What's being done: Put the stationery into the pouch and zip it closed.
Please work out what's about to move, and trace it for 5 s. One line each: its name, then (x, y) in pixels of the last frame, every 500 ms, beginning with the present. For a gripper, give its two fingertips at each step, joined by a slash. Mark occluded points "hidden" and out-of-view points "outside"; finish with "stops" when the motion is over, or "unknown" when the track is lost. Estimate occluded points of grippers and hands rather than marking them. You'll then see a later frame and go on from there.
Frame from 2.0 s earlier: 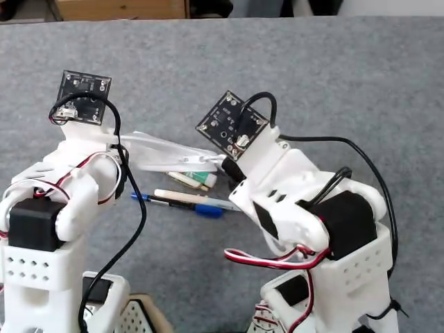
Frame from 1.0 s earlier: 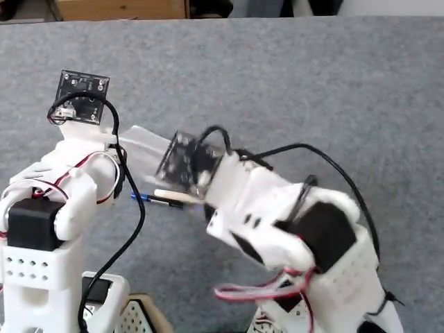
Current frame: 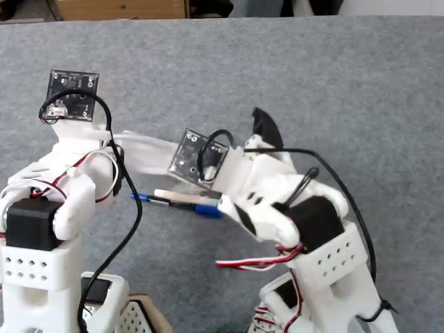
left gripper: (105, 153)/(112, 155) (105, 153)/(112, 155) (105, 150)/(112, 151) (105, 148)/(112, 150) (105, 148)/(112, 150) (105, 148)/(112, 150) (105, 148)/(112, 150) (106, 148)/(113, 149) (110, 150)/(121, 151) (118, 152)/(137, 151) (113, 153)/(129, 152)
right gripper: (207, 173)/(255, 108) (210, 184)/(273, 111) (193, 175)/(244, 115) (189, 189)/(239, 123) (184, 187)/(237, 118) (178, 186)/(235, 112) (173, 181)/(192, 154) (173, 180)/(179, 173) stops

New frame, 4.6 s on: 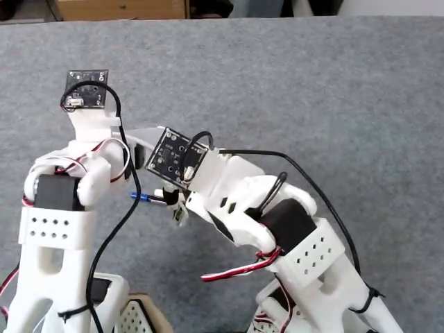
translucent white zip pouch: (164, 151) (160, 151) (155, 151) (148, 160) (140, 161) (104, 157) (94, 177) (74, 179) (69, 178) stops
left gripper: (119, 153)/(140, 151) (112, 153)/(127, 152) (104, 153)/(114, 154) (99, 158)/(107, 159) (90, 162)/(97, 162) (52, 165)/(60, 163) (44, 181)/(51, 179) (29, 188)/(36, 186) (25, 190)/(32, 187) stops
right gripper: (173, 180)/(179, 173) (172, 180)/(178, 173) (171, 181)/(177, 174) (172, 184)/(177, 177) (171, 191)/(196, 162) (198, 178)/(235, 124) (222, 158)/(260, 113) (219, 154)/(255, 125) (213, 158)/(245, 139) (221, 168)/(247, 155) (223, 175)/(245, 162)

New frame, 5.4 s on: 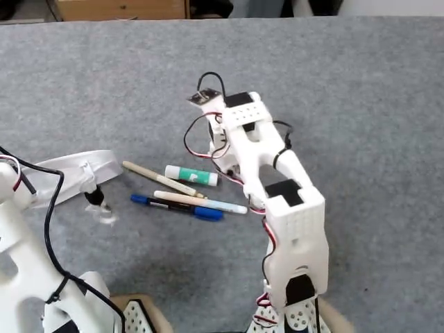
translucent white zip pouch: (69, 178) (77, 178) (80, 176) (110, 160) (111, 160) (111, 160) (111, 160) (111, 160) (111, 160) (110, 160) (105, 159)
purple eraser: (231, 170) (230, 171) hidden (147, 135) (105, 139) (110, 127) (109, 126) (116, 130) (113, 136) (97, 163) (86, 173)
left gripper: (25, 190)/(32, 187) (33, 190)/(40, 187) (39, 189)/(46, 186) (67, 175)/(74, 172) stops
right gripper: (224, 173)/(236, 162) (223, 173)/(234, 163) (195, 125)/(206, 115) (130, 141)/(144, 123) (84, 142)/(101, 120) (94, 127)/(112, 112) (92, 126)/(112, 113) (99, 133)/(123, 113) (100, 135)/(131, 111) (105, 138)/(136, 114) (139, 123)/(166, 101)

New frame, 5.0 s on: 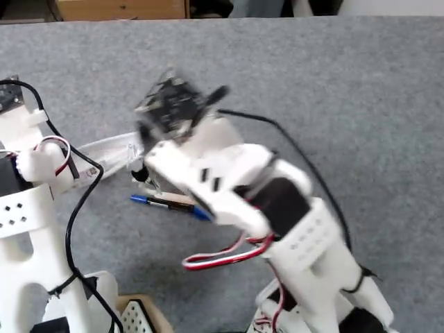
translucent white zip pouch: (105, 159) (80, 160) (76, 158) (76, 158) (77, 159) (83, 164) (104, 166) (125, 169) (120, 166) stops
purple eraser: (86, 173) hidden hidden hidden hidden hidden hidden (114, 164) (112, 166) hidden (110, 166)
green and white glue stick: hidden (192, 169) (192, 169) (187, 165) (187, 163) (186, 157) (196, 133) (205, 108) (167, 111) hidden (132, 172)
left gripper: (66, 173)/(73, 170) (40, 175)/(47, 171) (37, 176)/(44, 172) (37, 176)/(44, 172) (38, 176)/(45, 173) (43, 180)/(50, 177) (58, 178)/(65, 175) (72, 176)/(79, 173) (71, 172)/(78, 168) stops
right gripper: (139, 123)/(166, 101) (209, 144)/(234, 126) (192, 170)/(214, 153) (183, 171)/(200, 157) (181, 169)/(193, 157) (182, 163)/(193, 152) (192, 140)/(203, 128) (202, 118)/(213, 105) (171, 127)/(183, 113) (134, 162)/(140, 145) (131, 176)/(134, 158)

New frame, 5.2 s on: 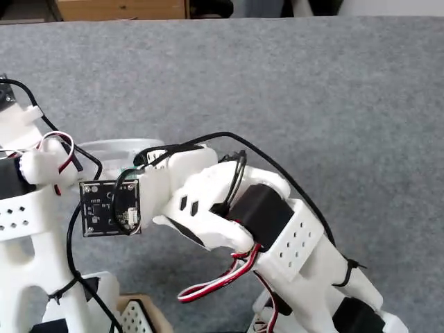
translucent white zip pouch: (117, 164) (117, 166) (117, 166) (117, 166) (117, 166) (115, 165) (112, 164) (103, 159) (98, 160) (77, 161) (69, 162)
green and white glue stick: (132, 172) hidden hidden hidden hidden hidden hidden (89, 158) (84, 159) (71, 160) (65, 161)
left gripper: (69, 169)/(76, 165) (69, 169)/(76, 165) (69, 169)/(76, 165) (69, 169)/(76, 165) (69, 169)/(76, 165) (68, 168)/(75, 165) (64, 168)/(71, 164) (53, 172)/(60, 168) (45, 174)/(52, 170) (35, 180)/(42, 176) (29, 183)/(36, 180)
right gripper: (133, 179)/(136, 160) (121, 166)/(123, 147) (122, 165)/(123, 148) (123, 166)/(124, 148) (122, 170)/(121, 141) (124, 172)/(121, 126) (127, 173)/(122, 110) (169, 156)/(177, 120) (169, 169)/(182, 146) (155, 167)/(173, 147) (154, 175)/(172, 156)

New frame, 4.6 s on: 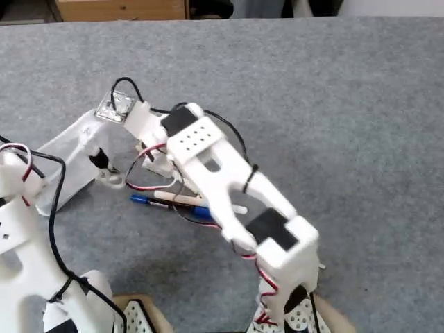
translucent white zip pouch: (71, 161) (68, 163) (66, 164) (66, 164) (71, 163) (102, 159) (117, 160) (111, 162) stops
beige pen: (170, 172) (170, 172) (171, 172) (172, 170) (184, 144) (192, 99) (162, 76) (196, 113) (243, 168) (252, 200) (253, 204)
left gripper: (33, 181)/(40, 178) (28, 184)/(35, 180) (24, 186)/(31, 182) (24, 186)/(31, 182) (30, 183)/(37, 180) (58, 175)/(65, 172) (70, 171)/(77, 168) (64, 172)/(71, 169) stops
right gripper: (153, 165)/(171, 146) (155, 177)/(172, 158) (160, 182)/(173, 167) (168, 172)/(175, 165) (183, 148)/(188, 142) (194, 106)/(200, 100) (176, 98)/(183, 91) (209, 135)/(216, 128) (247, 178)/(253, 173) (250, 201)/(264, 193) (239, 184)/(257, 174)

